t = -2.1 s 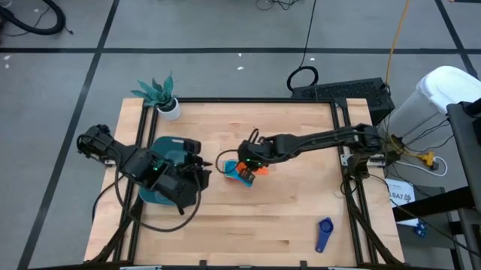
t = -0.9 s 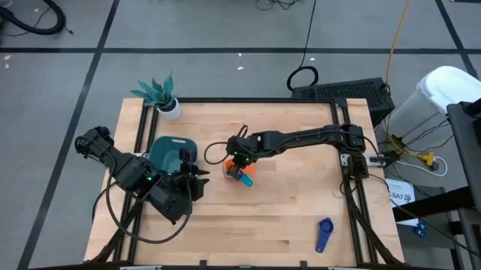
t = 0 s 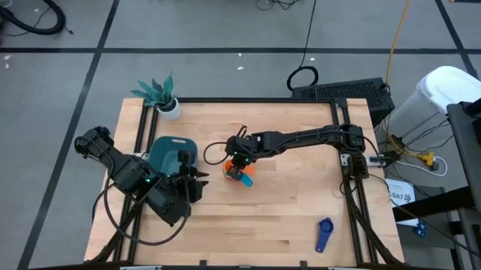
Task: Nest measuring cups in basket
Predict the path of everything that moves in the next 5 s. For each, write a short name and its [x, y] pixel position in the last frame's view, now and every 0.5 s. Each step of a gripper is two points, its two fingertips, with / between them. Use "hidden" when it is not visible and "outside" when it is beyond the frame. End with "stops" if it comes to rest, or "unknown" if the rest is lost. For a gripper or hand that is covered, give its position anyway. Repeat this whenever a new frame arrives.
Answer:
robot's right gripper: [233, 162]/[233, 162] [231, 164]/[234, 159] [246, 161]/[248, 155] [254, 164]/[256, 158] [250, 170]/[252, 165] [257, 165]/[260, 159] [305, 193]/[308, 188] [324, 215]/[326, 209] [325, 226]/[326, 219] [326, 230]/[327, 227] [325, 228]/[325, 228]

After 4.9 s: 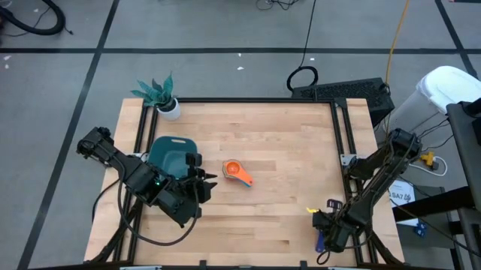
dark blue measuring cup: [324, 234] [314, 236] [286, 218] [271, 206] [268, 204] [268, 204] [268, 204] [268, 204] [266, 203] stops
robot's right gripper: [325, 229]/[325, 229] [313, 228]/[313, 228] [282, 209]/[282, 209] [271, 198]/[271, 198] [279, 193]/[279, 193] [283, 198]/[283, 198] [283, 196]/[284, 194] [277, 200]/[283, 195] [273, 199]/[279, 194] [268, 196]/[274, 192] [267, 196]/[273, 192]

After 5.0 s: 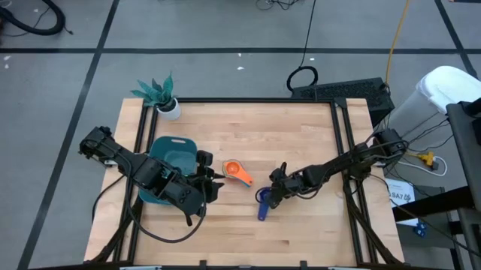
dark blue measuring cup: [265, 202] [271, 204] [264, 196] [261, 201] [262, 206] [261, 210] [261, 212] [262, 213] [261, 214] [261, 218] [262, 221]
robot's left gripper: [225, 177]/[224, 183] [225, 177]/[224, 183] [225, 182]/[223, 189] [235, 201]/[232, 207] [246, 205]/[241, 210] [248, 206]/[243, 210] [252, 203]/[247, 207] [257, 202]/[249, 208] [260, 207]/[255, 211] [260, 206]/[255, 210] [258, 203]/[253, 206]
robot's right gripper: [267, 196]/[273, 192] [272, 192]/[272, 192] [265, 182]/[265, 182] [258, 190]/[258, 190] [261, 193]/[261, 193] [256, 197]/[256, 197] [255, 198]/[255, 198] [256, 199]/[256, 199] [256, 200]/[256, 200] [255, 207]/[255, 207] [255, 209]/[255, 209]

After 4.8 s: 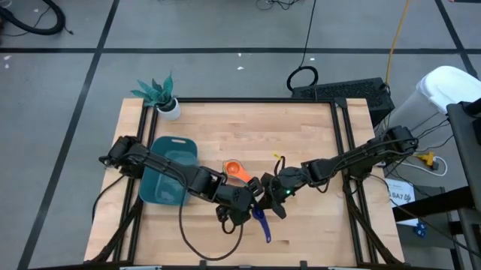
dark blue measuring cup: [262, 221] [262, 220] [261, 218] [262, 216] [263, 215] [263, 215] [264, 214] [266, 213] [268, 212] [269, 210] [269, 206]
robot's left gripper: [258, 203]/[253, 207] [257, 206]/[251, 210] [256, 207]/[251, 211] [254, 209]/[250, 212] [252, 211]/[252, 212] [253, 211]/[251, 212] [253, 212]/[251, 213] [253, 211]/[253, 212] [253, 212]/[253, 212] [255, 207]/[255, 207] [256, 206]/[255, 206]
robot's right gripper: [255, 209]/[255, 209] [256, 206]/[256, 206] [255, 204]/[255, 204] [254, 202]/[254, 202] [253, 202]/[253, 202] [253, 202]/[253, 202] [253, 202]/[253, 202] [253, 203]/[253, 203] [253, 204]/[252, 201] [255, 200]/[254, 194] [254, 195]/[253, 189]

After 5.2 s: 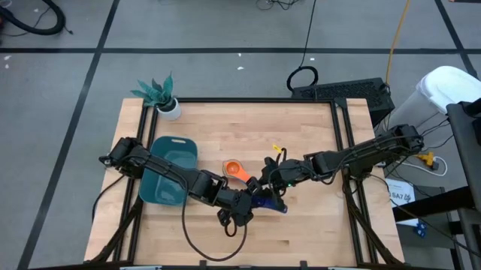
dark blue measuring cup: [269, 204] [270, 200] [266, 200] [260, 193] [253, 179] [246, 165] [241, 159] [238, 160] [236, 160] [235, 165] [236, 171]
robot's left gripper: [256, 206]/[255, 206] [257, 202]/[257, 202] [257, 200]/[257, 201] [249, 199]/[249, 199] [240, 179]/[240, 179] [237, 171]/[237, 171] [222, 153]/[222, 153] [208, 145]/[208, 145] [224, 165]/[224, 165] [223, 172]/[223, 172] [225, 175]/[225, 175]
robot's right gripper: [253, 194]/[252, 187] [253, 184]/[253, 177] [255, 180]/[255, 173] [275, 157]/[277, 150] [286, 163]/[288, 156] [296, 169]/[297, 162] [297, 171]/[299, 165] [296, 172]/[298, 166] [296, 172]/[297, 166] [296, 172]/[297, 166] [294, 167]/[295, 161]

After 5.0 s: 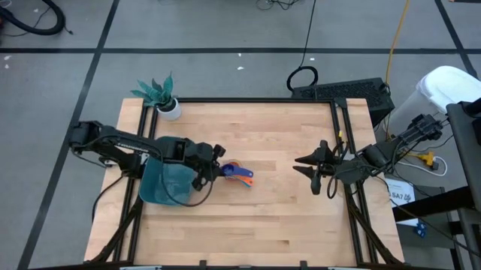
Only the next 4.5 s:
robot's left gripper: [225, 175]/[225, 175] [227, 172]/[227, 172] [228, 171]/[227, 172] [229, 174]/[228, 175] [230, 173]/[229, 175] [231, 170]/[227, 175] [236, 167]/[232, 174] [243, 183]/[238, 192] [239, 193]/[235, 202] [237, 192]/[235, 202]
robot's right gripper: [294, 167]/[295, 161] [294, 167]/[295, 161] [293, 167]/[295, 161] [293, 167]/[295, 161] [293, 167]/[295, 162] [293, 169]/[294, 163] [289, 171]/[291, 166] [282, 183]/[283, 177] [268, 180]/[269, 172] [262, 176]/[261, 162]

